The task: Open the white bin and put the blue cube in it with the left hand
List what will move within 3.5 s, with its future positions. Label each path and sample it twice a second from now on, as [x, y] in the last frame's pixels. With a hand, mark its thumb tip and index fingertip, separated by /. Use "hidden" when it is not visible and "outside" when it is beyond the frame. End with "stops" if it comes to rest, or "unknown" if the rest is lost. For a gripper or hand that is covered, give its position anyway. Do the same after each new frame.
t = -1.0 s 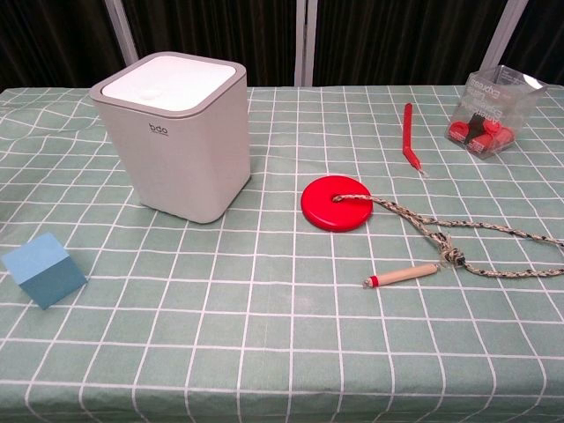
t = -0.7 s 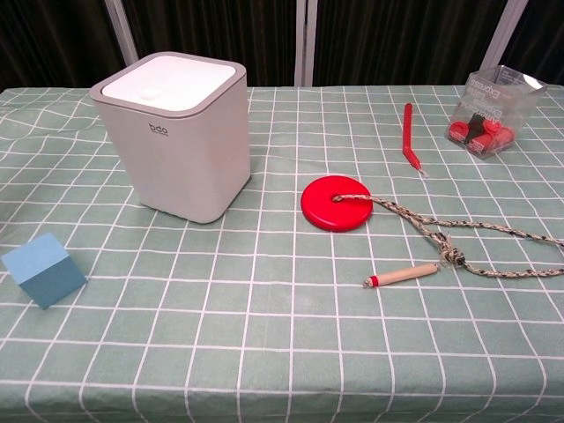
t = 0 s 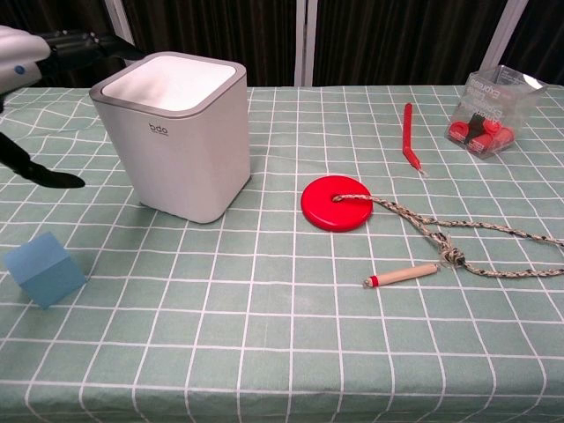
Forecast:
blue cube: [44, 271] [44, 271] [44, 271] [44, 271] [44, 271] [44, 271] [39, 242] [45, 67]
white bin lid: [168, 83] [168, 85] [175, 41] [189, 38] stops
left robot hand: [85, 183]/[144, 56] [102, 198]/[155, 93] [71, 156]/[121, 13] [12, 232]/[61, 140] [9, 277]/[60, 206] [30, 297]/[64, 238] [36, 270]/[56, 220] [49, 100]/[57, 44]

